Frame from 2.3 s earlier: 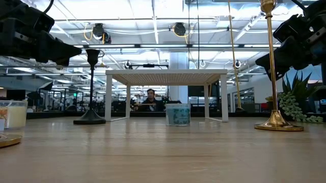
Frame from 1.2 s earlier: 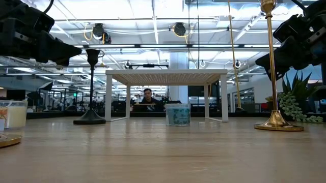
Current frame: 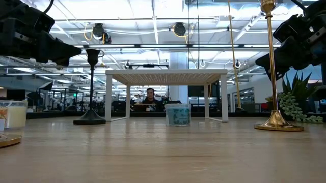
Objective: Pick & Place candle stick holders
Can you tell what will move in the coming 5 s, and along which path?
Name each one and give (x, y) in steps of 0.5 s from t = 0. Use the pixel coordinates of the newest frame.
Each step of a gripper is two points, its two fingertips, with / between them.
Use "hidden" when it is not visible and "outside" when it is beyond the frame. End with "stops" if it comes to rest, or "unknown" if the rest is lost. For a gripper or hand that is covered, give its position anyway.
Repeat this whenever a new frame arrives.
black candlestick holder: (91, 87) (91, 87) (91, 87) (91, 87) (91, 87) (91, 87) (91, 87) (90, 85) (95, 63) (111, 28) (127, 23)
robot's left gripper: (80, 51)/(79, 51) (80, 51)/(79, 51) (80, 51)/(79, 51) (82, 53)/(81, 52) (86, 74)/(81, 71) (93, 79)/(88, 75) (98, 78)/(93, 75) (96, 76)/(96, 76) (97, 50)/(96, 50) (111, 4)/(111, 3) (129, 11)/(129, 10)
robot's right gripper: (261, 82)/(260, 82) (261, 82)/(260, 82) (255, 53)/(255, 53) (250, 40)/(250, 40) (246, 55)/(243, 57) (245, 59)/(242, 61) stops

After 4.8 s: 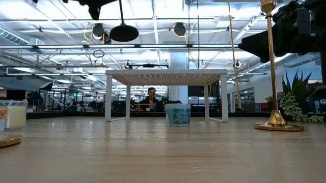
black candlestick holder: (122, 14) (135, 38) (136, 47) (136, 57) stops
robot's left gripper: outside (137, 30)/(137, 29) (139, 48)/(139, 48) (138, 49)/(139, 48) (138, 49)/(139, 48) (137, 50)/(140, 48) (127, 46)/(130, 44) (113, 41)/(111, 38) (92, 42)/(81, 34) (82, 29)/(64, 20) (84, 23)/(65, 13)
robot's right gripper: (245, 59)/(242, 62) (245, 59)/(242, 62) (245, 60)/(242, 63) (245, 60)/(242, 63) (245, 60)/(242, 63) (245, 60)/(242, 63) (245, 60)/(242, 63) (245, 60)/(242, 63) (253, 55)/(246, 59) (278, 52)/(264, 59) (296, 43)/(277, 51)

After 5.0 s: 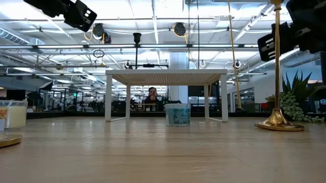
gold candlestick holder: (278, 62) (275, 65) (267, 53) (246, 36) (226, 35) (207, 35) (196, 44) (196, 48) stops
robot's left gripper: (84, 23)/(65, 13) (85, 22)/(66, 12) (86, 23)/(67, 13) (88, 25)/(71, 16) (88, 25)/(71, 16) (88, 25)/(71, 16) (88, 25)/(71, 16) (88, 25)/(71, 16) (88, 26)/(72, 16) (72, 42)/(52, 34) (49, 51)/(17, 44)
robot's right gripper: (296, 43)/(277, 51) (274, 49)/(262, 53) (252, 51)/(251, 52) outside outside (197, 21)/(198, 21) (192, 39)/(193, 39) (193, 45)/(194, 45) (193, 43)/(196, 45) (199, 44)/(204, 48) (201, 34)/(204, 40)

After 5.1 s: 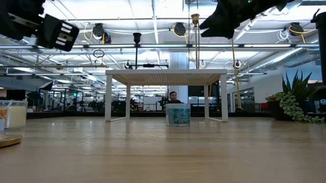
gold candlestick holder: (9, 140) (9, 140) (11, 139) (53, 104) (121, 46) (167, 13) (172, 25) (168, 35) (165, 40) (164, 44) (166, 46)
robot's left gripper: (45, 44)/(9, 34) (20, 36)/outside (24, 41)/outside (38, 21)/(32, 19) (135, 9)/(133, 7) outside (175, 23)/(175, 23) (170, 37)/(171, 36) (167, 44)/(168, 44) (167, 47)/(168, 47) (167, 47)/(168, 46)
robot's right gripper: (201, 31)/(203, 38) (202, 19)/(202, 29) (203, 22)/(202, 31) (203, 31)/(202, 40) (204, 25)/(202, 35) stops

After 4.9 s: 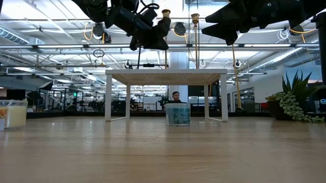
robot's left gripper: (167, 47)/(168, 46) (166, 48)/(170, 47) (166, 46)/(169, 45) (150, 42)/(153, 42) (137, 49)/(141, 49) (137, 53)/(141, 53) (136, 55)/(140, 55) (128, 55)/(131, 55) (105, 45)/(104, 42) (50, 53)/(45, 50) (1, 99)/outside
robot's right gripper: (205, 26)/(203, 36) (206, 26)/(203, 36) (206, 28)/(203, 37) (206, 29)/(203, 38) (206, 29)/(203, 38) (206, 28)/(203, 38) (206, 28)/(203, 38) (206, 28)/(203, 39) (211, 38)/(207, 47) (219, 30)/(212, 42) (219, 30)/(212, 42)

